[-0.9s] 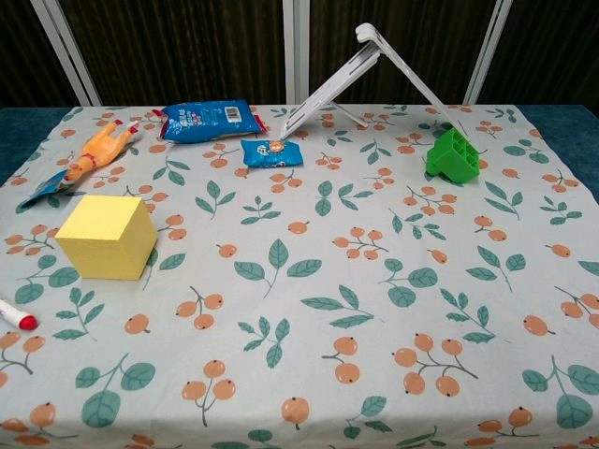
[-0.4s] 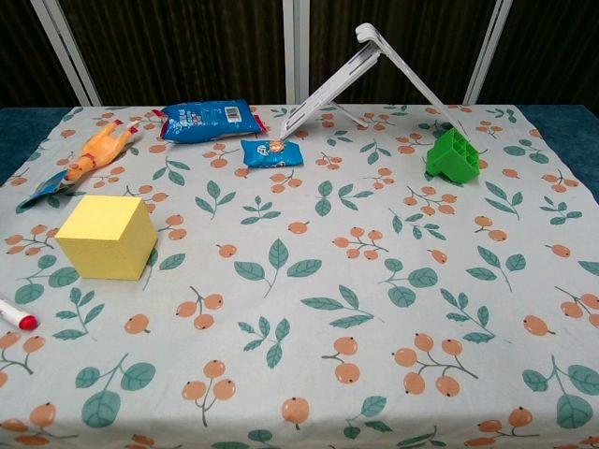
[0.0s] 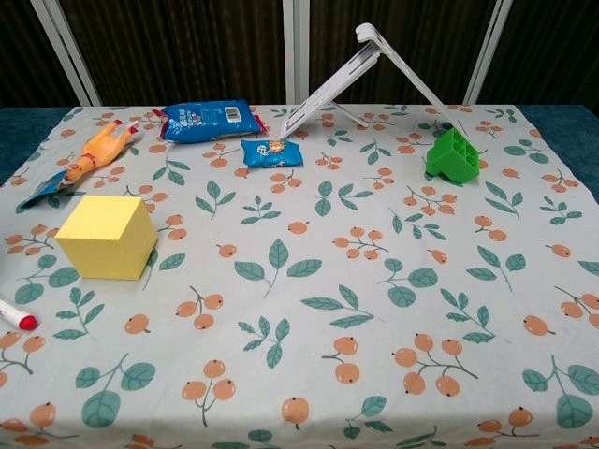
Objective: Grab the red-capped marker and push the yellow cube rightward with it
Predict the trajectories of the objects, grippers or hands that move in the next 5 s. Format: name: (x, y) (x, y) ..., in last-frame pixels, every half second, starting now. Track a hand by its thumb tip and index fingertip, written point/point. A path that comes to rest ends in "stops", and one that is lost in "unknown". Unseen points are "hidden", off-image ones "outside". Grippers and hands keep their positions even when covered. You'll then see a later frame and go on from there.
red-capped white marker: (13, 313) (13, 313) (13, 313) (13, 313) (13, 313) (14, 311) (16, 298) (14, 270) (10, 248) (16, 249) (45, 244)
yellow cube: (108, 237) (108, 237) (108, 237) (108, 237) (108, 237) (108, 237) (108, 237) (108, 237) (108, 237) (108, 237) (129, 236)
left robot hand: outside outside (0, 302)/(0, 282) (0, 307)/(0, 288) (0, 307)/(0, 291) (0, 307)/(0, 292) (0, 305)/(0, 291) outside outside outside (38, 254)/(32, 237)

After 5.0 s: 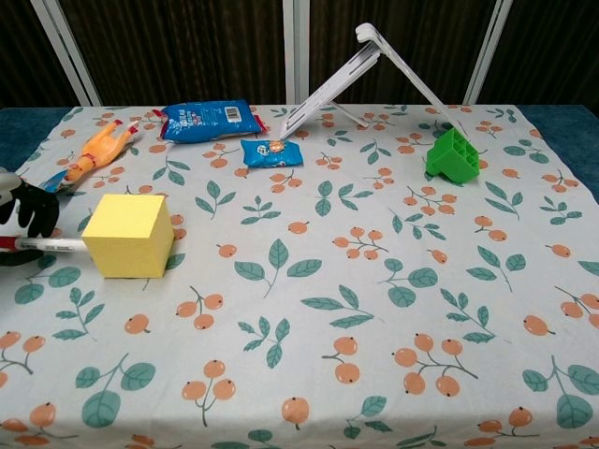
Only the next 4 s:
red-capped white marker: (45, 244) (109, 236) (166, 221) (137, 224) (197, 215) (245, 202) (282, 194) (189, 194) (133, 236)
yellow cube: (129, 236) (192, 227) (245, 214) (239, 216) (273, 211) (322, 202) (364, 197) (357, 200) (357, 200)
left robot hand: (38, 254)/(32, 237) (101, 244)/(95, 227) (154, 228)/(148, 212) (123, 232)/(115, 215) (183, 223)/(175, 207) (231, 210)/(223, 195) (273, 202)/(265, 185) (173, 203)/(164, 187) (114, 229)/(126, 210)

